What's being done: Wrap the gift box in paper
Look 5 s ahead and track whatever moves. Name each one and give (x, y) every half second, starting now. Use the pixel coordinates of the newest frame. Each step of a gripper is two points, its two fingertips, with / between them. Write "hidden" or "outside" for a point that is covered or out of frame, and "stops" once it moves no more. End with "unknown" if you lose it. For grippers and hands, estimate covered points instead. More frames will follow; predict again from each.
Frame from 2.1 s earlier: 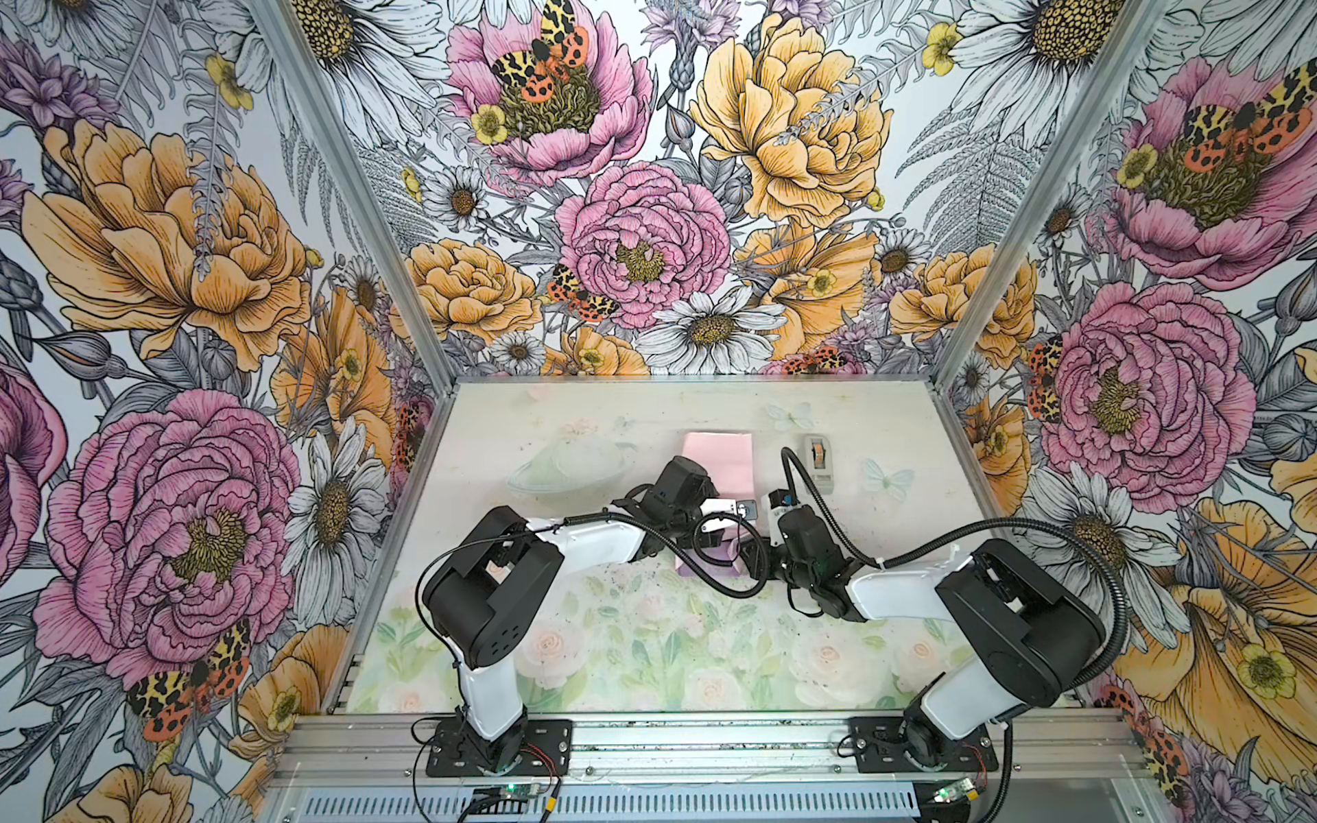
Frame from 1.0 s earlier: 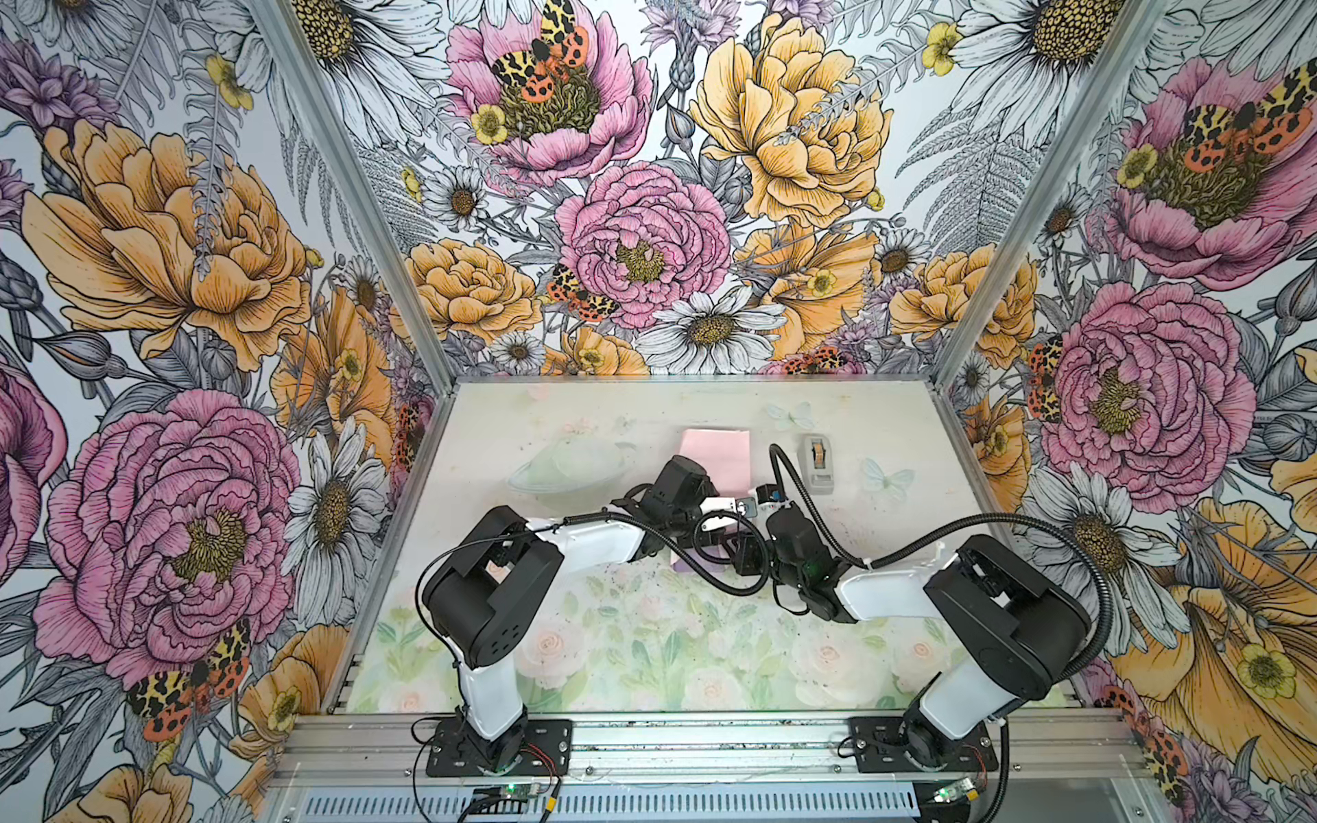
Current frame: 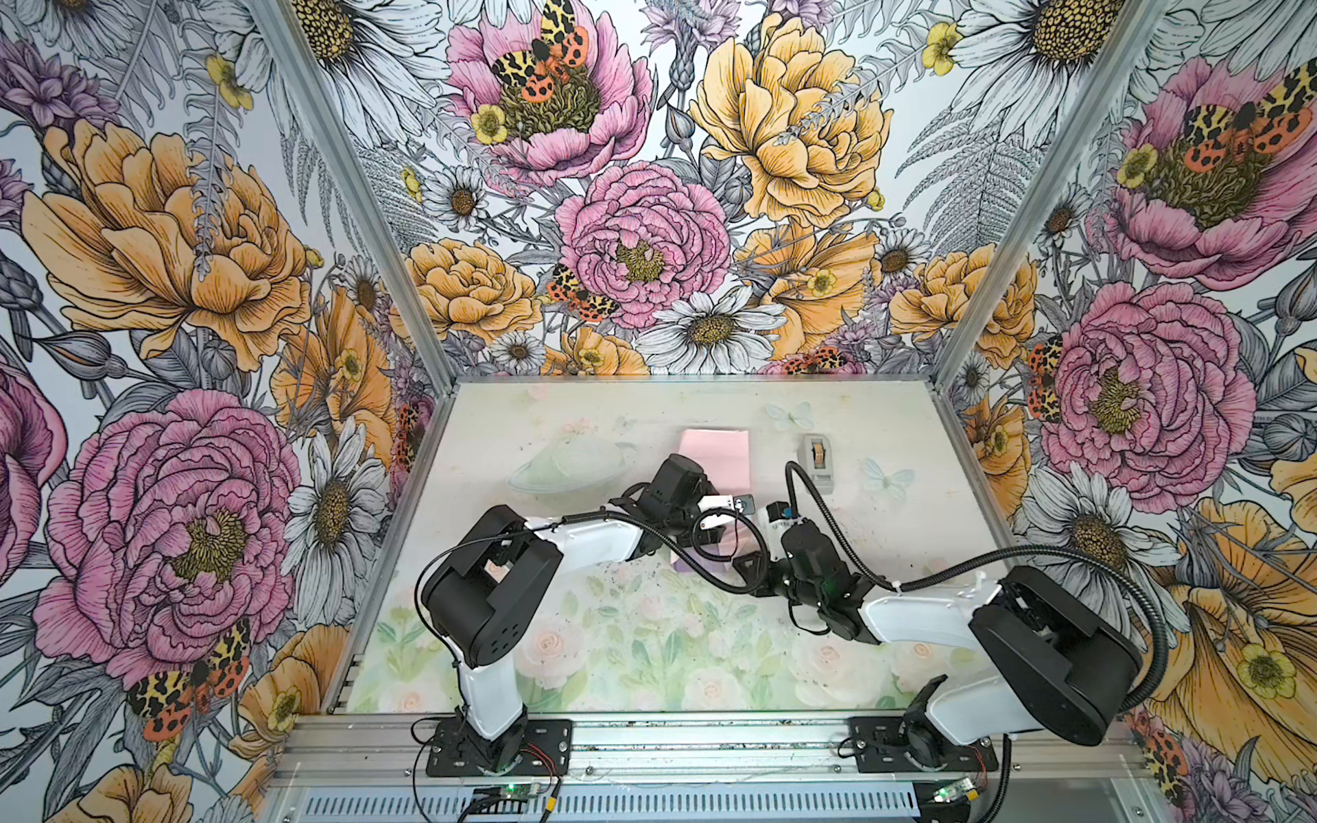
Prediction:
robot's right gripper: (735, 562)/(738, 562) (741, 547)/(742, 547) (735, 539)/(736, 539) (722, 537)/(726, 538) (728, 552)/(728, 552) (731, 550)/(733, 550) (724, 537)/(725, 537) (733, 543)/(733, 543) (724, 536)/(727, 537) (730, 531)/(733, 532) (748, 527)/(755, 530)

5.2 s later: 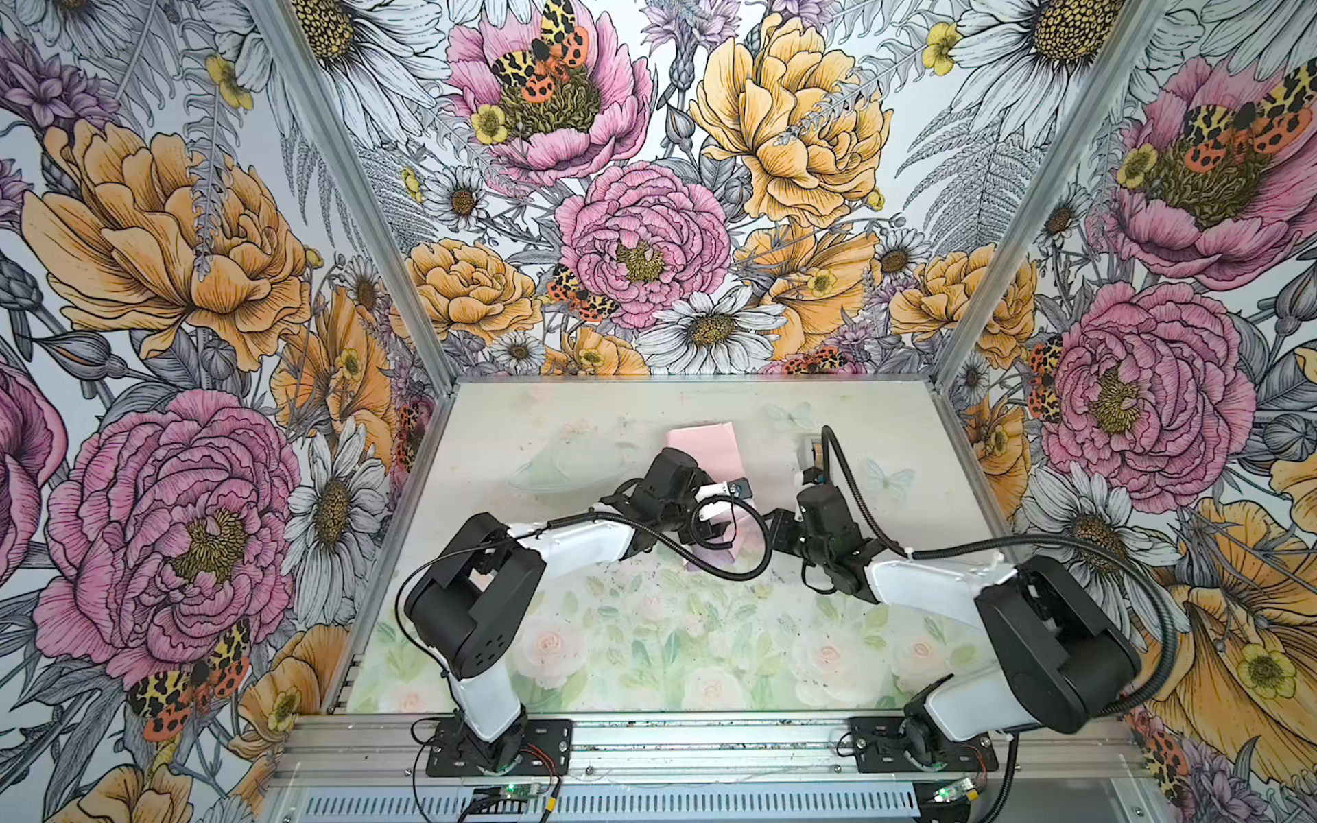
robot's left gripper: (717, 488)/(727, 522) (648, 436)/(682, 447) (653, 485)/(677, 481) (687, 482)/(708, 480) (662, 495)/(686, 497) (661, 534)/(685, 539) (671, 533)/(687, 536) (681, 533)/(687, 535) (647, 519)/(660, 520) (667, 543)/(673, 544) (691, 537)/(697, 538)
robot's right gripper: (760, 521)/(777, 526) (743, 472)/(766, 476) (730, 489)/(749, 492) (740, 502)/(763, 506) (740, 497)/(758, 501) stops

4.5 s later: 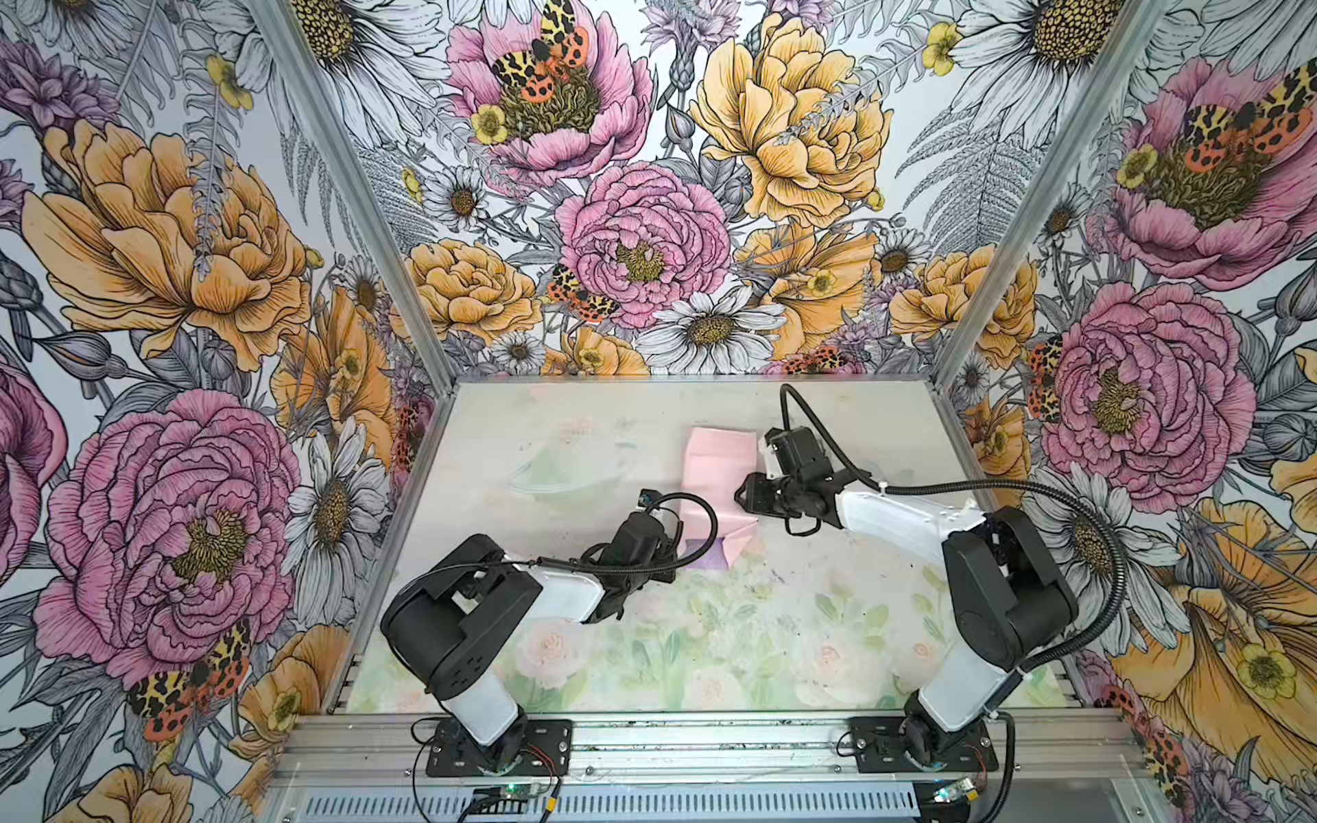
robot's left gripper: (667, 543)/(673, 544) (692, 537)/(697, 538) (702, 534)/(708, 535) stops
robot's right gripper: (736, 498)/(753, 501) (736, 497)/(752, 500) (735, 497)/(751, 499) (739, 502)/(759, 505) (775, 526)/(783, 528) (743, 548)/(743, 548) (732, 539)/(733, 539) (724, 537)/(724, 537) (717, 540)/(719, 540) (712, 544)/(714, 545) (725, 538)/(728, 538)

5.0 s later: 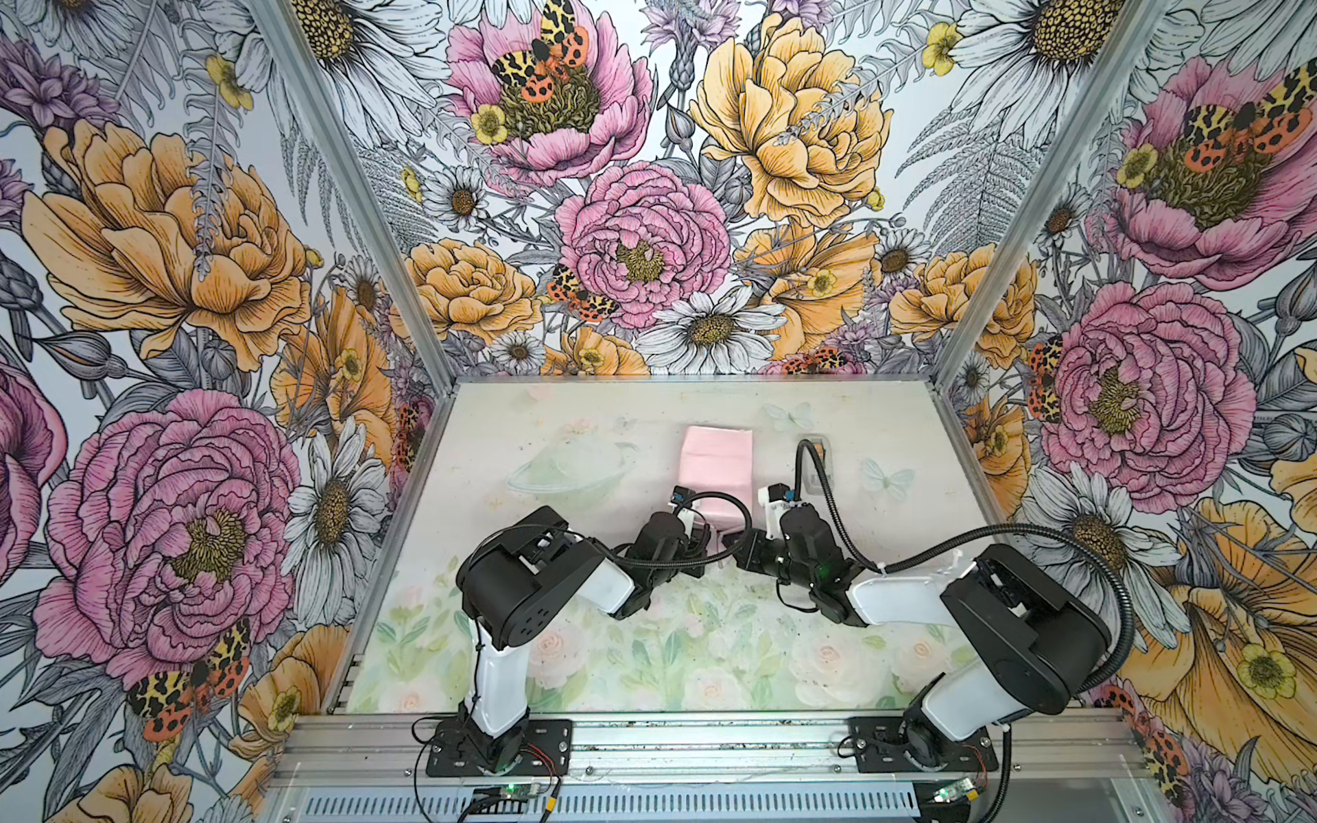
robot's left gripper: (704, 534)/(710, 535) (704, 534)/(710, 535) (704, 534)/(710, 535) (704, 534)/(709, 535) (694, 531)/(700, 533) (689, 531)/(695, 533) (708, 535)/(713, 537) (689, 530)/(694, 531) (702, 540)/(706, 541) (710, 550)/(713, 552) (715, 564)/(717, 566)

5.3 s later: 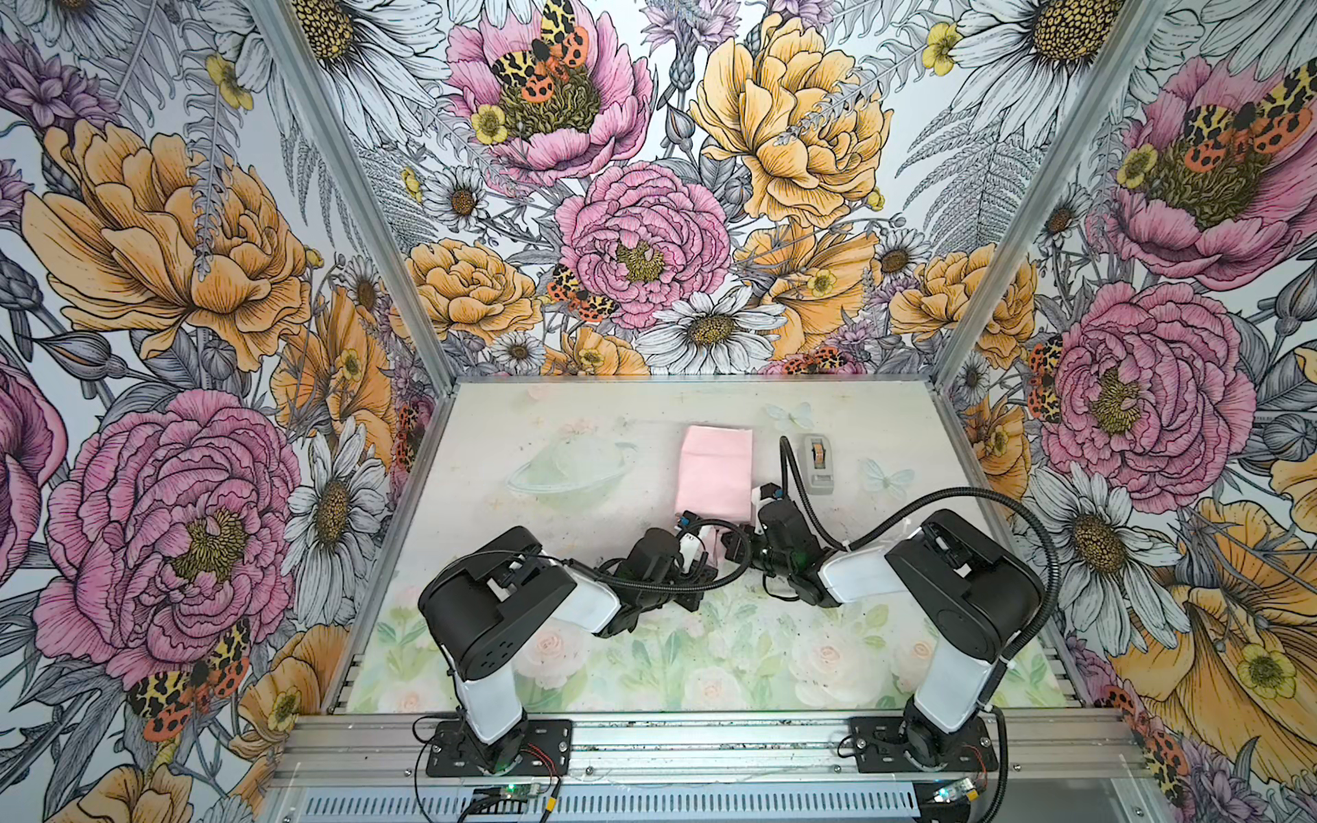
robot's left gripper: (712, 571)/(717, 574) (701, 547)/(706, 549) (705, 544)/(710, 545) (705, 543)/(710, 545) (706, 543)/(711, 545) (707, 544)/(712, 545) (707, 543)/(712, 545) (699, 516)/(721, 534) (695, 505)/(710, 554) (698, 502)/(703, 553) (700, 493)/(706, 542)

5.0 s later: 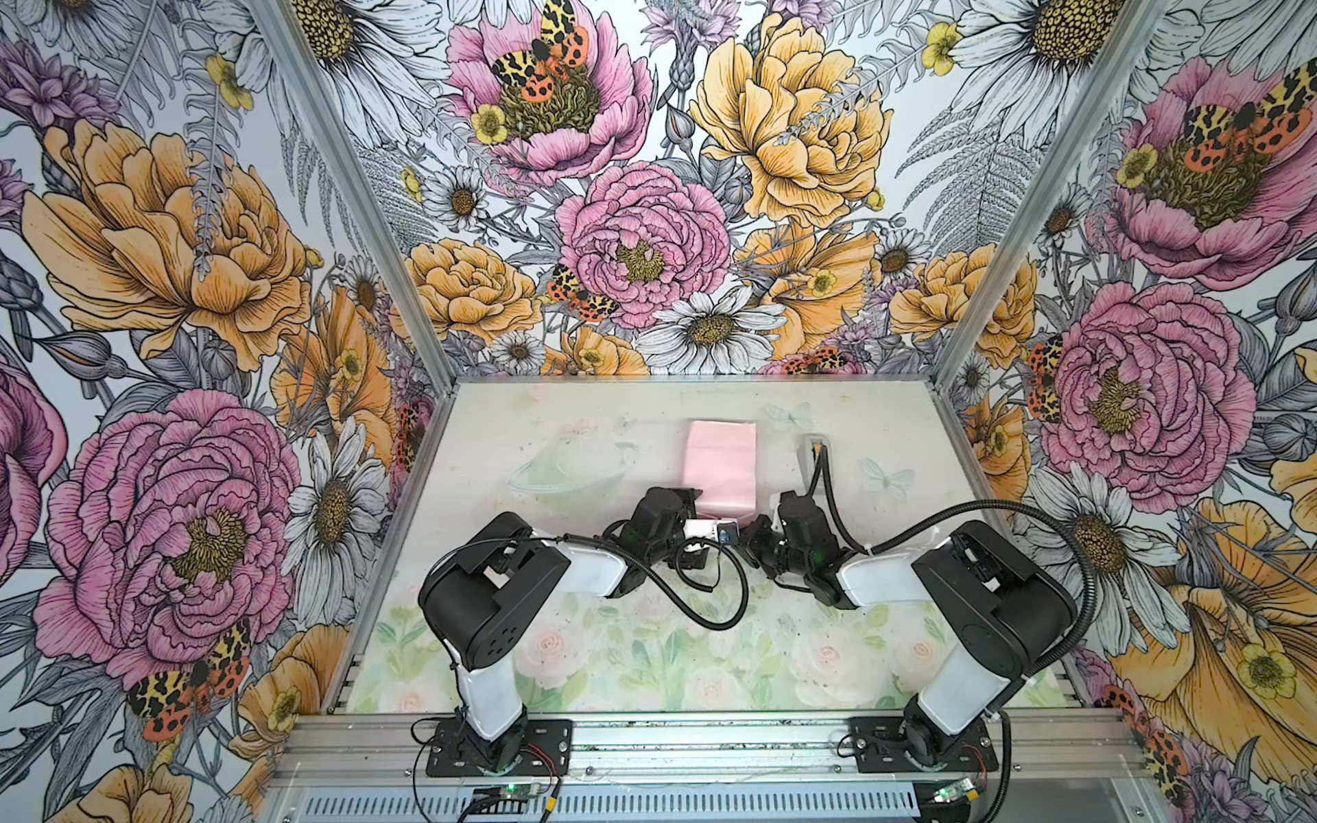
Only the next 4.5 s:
robot's left gripper: (700, 493)/(706, 542) (704, 490)/(712, 531) (690, 448)/(716, 493) (691, 403)/(719, 426) (693, 409)/(721, 428) (696, 408)/(723, 429) (696, 417)/(723, 439) (689, 424)/(718, 450) (682, 411)/(716, 445) (699, 495)/(707, 547)

